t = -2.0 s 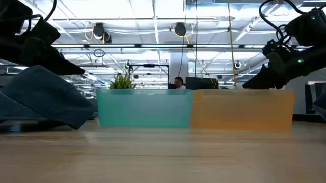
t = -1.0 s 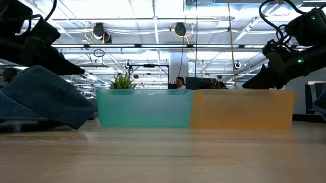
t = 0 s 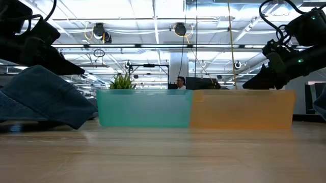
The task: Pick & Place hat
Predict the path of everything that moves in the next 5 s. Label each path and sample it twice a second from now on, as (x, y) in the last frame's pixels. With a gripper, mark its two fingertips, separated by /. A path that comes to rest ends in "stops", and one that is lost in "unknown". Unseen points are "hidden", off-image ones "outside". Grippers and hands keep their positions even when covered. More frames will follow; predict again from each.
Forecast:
robot's left gripper: (87, 72)/(86, 71) (87, 72)/(86, 71) (90, 60)/(89, 58) (95, 47)/(94, 45) (99, 38)/(97, 37) (91, 37)/(86, 36) (78, 41)/(65, 38) (70, 51)/(51, 51) (65, 58)/(43, 59) stops

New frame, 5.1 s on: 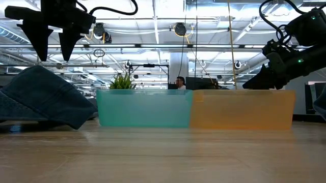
dark gray baseball cap: (66, 103) (66, 103) (66, 103) (66, 103) (66, 103) (66, 103) (66, 103) (65, 102) (61, 95) (65, 73) (85, 48)
robot's left gripper: (64, 60)/(43, 61) (66, 67)/(44, 69) (71, 76)/(49, 79) (61, 93)/(37, 99) (61, 96)/(38, 102) (56, 97)/(45, 100) (53, 100)/(52, 100) (53, 86)/(53, 86) (50, 76)/(50, 76) (71, 50)/(71, 50) (91, 22)/(91, 22)

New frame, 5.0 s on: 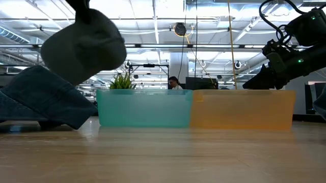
dark gray baseball cap: (84, 48) (99, 37) (113, 29) (136, 11) (155, 1) (159, 0) (168, 0) hidden hidden hidden hidden
robot's left gripper: (90, 23)/(90, 23) (105, 9)/(105, 9) outside outside outside outside outside outside outside outside outside
robot's right gripper: (247, 89)/(247, 89) (247, 89)/(247, 89) (247, 89)/(247, 89) (243, 82)/(243, 82) (237, 57)/(237, 60) (241, 33)/(236, 48) (243, 20)/(237, 38) (242, 6)/(232, 26) outside/(219, 13) outside outside

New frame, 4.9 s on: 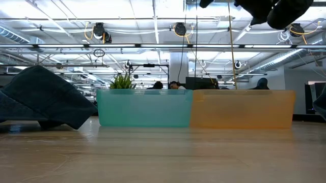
dark gray baseball cap: hidden hidden hidden hidden hidden (187, 6) (176, 10) (165, 15) (156, 19) (157, 21) (159, 23)
robot's right gripper: outside outside outside outside outside (213, 8)/(213, 8) (205, 7)/(205, 7) (189, 15)/(189, 15) (186, 16)/(186, 16) stops

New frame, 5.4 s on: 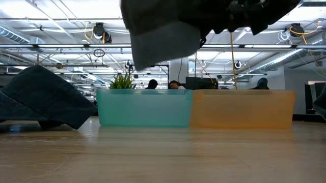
dark gray baseball cap: (160, 24) (156, 29) (152, 34) (148, 46) (146, 67) (148, 82) (148, 91) (148, 95) (149, 96) (149, 100) (149, 106)
robot's left gripper: outside outside (152, 3)/(152, 2) (153, 8)/(153, 7) (153, 37)/(152, 36) (154, 57)/(154, 56) (152, 68)/(152, 68) (151, 71)/(151, 71) (154, 70)/(156, 64) (153, 70)/(154, 66) (149, 92)/(150, 94)
robot's right gripper: (186, 18)/(184, 22) (200, 16)/(195, 29) (209, 8)/(209, 18) (210, 10)/(211, 17) (210, 11)/(211, 17) (210, 11)/(211, 17) (210, 11)/(211, 17) (210, 11)/(211, 17) (210, 11)/(211, 17) (211, 17)/(211, 22) (209, 21)/(209, 26)

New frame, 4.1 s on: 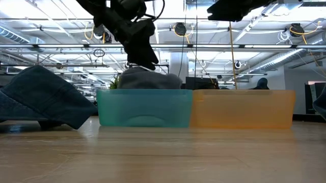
dark gray baseball cap: (149, 96) (149, 101) (149, 107) stops
robot's left gripper: (154, 68)/(157, 62) (147, 78)/(148, 78) (149, 98)/(150, 101) (148, 72)/(149, 71) (145, 36)/(145, 28) (133, 13)/(129, 3) (110, 12)/(112, 4) (95, 18)/(100, 10) (98, 24)/(103, 17) stops
robot's right gripper: (210, 12)/(211, 18) (210, 18)/(211, 23) (209, 22)/(209, 27) (209, 22)/(209, 27) (208, 21)/(209, 27) (209, 22)/(209, 28) (208, 19)/(209, 26) (203, 26)/(210, 28) (190, 25)/(201, 23) (203, 12)/(216, 5) (209, 18)/(220, 9)

